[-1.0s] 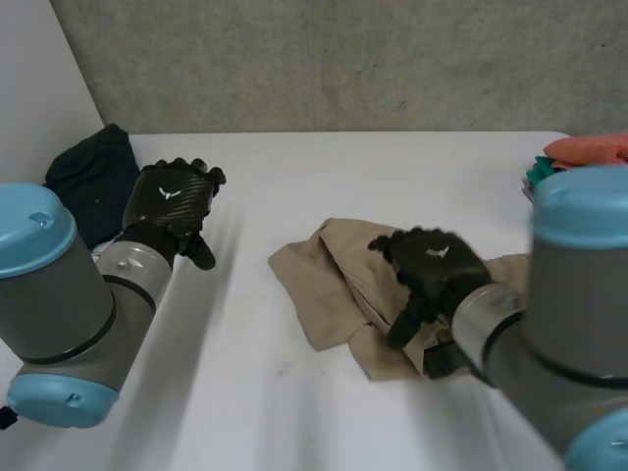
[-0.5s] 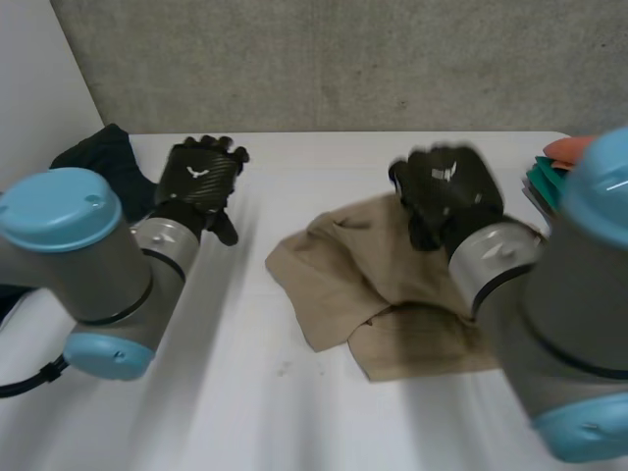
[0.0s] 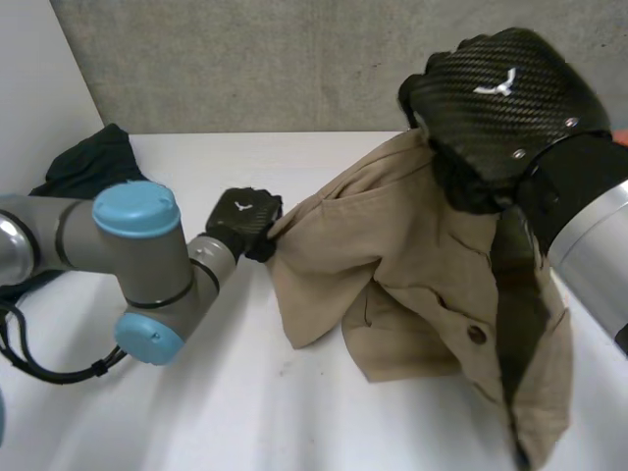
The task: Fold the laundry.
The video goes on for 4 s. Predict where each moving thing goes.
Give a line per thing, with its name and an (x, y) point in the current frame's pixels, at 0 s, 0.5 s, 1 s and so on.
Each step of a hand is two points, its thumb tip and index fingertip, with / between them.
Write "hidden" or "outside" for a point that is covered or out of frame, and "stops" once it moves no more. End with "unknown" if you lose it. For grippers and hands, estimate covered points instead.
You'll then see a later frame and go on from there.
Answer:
khaki shorts: (430, 270) (348, 184) (310, 155) (337, 211) (351, 244) (347, 241) (369, 268) (380, 264) (383, 240)
left robot hand: (268, 252)/(277, 228) outside outside outside (289, 310)/(313, 236) (290, 342)/(306, 287) (253, 350)/(271, 309) (256, 287)/(266, 248) (286, 178)/(281, 133)
right robot hand: (437, 162)/(412, 122) outside outside outside (485, 279)/(446, 230) (486, 290)/(461, 267) (521, 313)/(493, 288) (517, 281)/(493, 251) (487, 212)/(473, 176)

